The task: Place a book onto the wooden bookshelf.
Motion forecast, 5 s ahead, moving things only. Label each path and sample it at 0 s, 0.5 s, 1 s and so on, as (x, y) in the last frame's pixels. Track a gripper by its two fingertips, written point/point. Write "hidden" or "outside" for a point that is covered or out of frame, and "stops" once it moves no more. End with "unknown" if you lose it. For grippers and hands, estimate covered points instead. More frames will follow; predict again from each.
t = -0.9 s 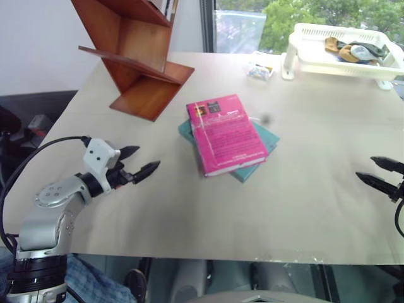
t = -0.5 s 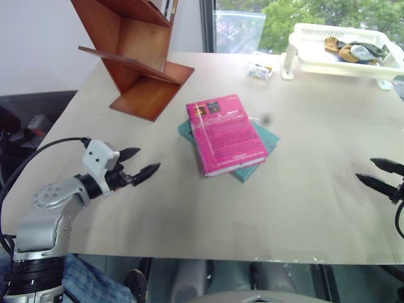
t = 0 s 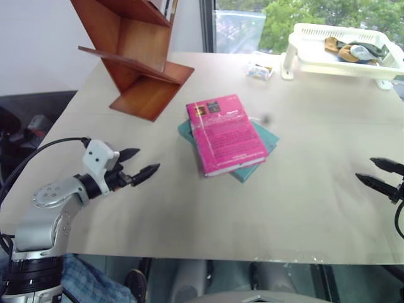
pink hardcover book: (225, 134) (225, 134) (225, 134) (225, 134) (230, 134) (231, 133) (233, 132) (230, 126) (206, 95) (182, 64) (144, 35)
left gripper: (140, 150)/(160, 164) (144, 148)/(163, 164) (150, 143)/(169, 160) (155, 146)/(173, 163) (165, 145)/(181, 162) (183, 145)/(192, 158) (200, 146)/(203, 155) (211, 141)/(210, 148) (184, 105)/(182, 111) (157, 68)/(155, 74) (114, 33)/(112, 42)
right gripper: (369, 158)/(355, 174) (366, 154)/(355, 171) (366, 135)/(369, 159) (363, 136)/(369, 162) (348, 131)/(355, 155) (358, 133)/(364, 158) (368, 134)/(372, 160) (375, 135)/(379, 160) (375, 131)/(379, 155) (375, 126)/(379, 150) (375, 124)/(378, 148)

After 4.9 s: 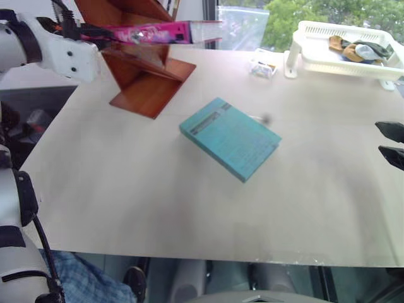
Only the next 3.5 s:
pink hardcover book: (146, 36) (136, 33) (130, 40) (130, 49) (131, 50) (135, 52) (134, 53) (125, 50)
left gripper: (115, 33)/(113, 42) (109, 33)/(107, 41) (92, 21)/(92, 43) (68, 9)/(70, 45) (67, 3)/(86, 21) (137, 8)/(165, 44) (189, 39)/(217, 66) (175, 44)/(205, 61)
right gripper: (374, 123)/(378, 147) (376, 129)/(379, 153) (380, 130)/(382, 154) (390, 120)/(397, 146) (398, 114)/(403, 140) outside outside outside

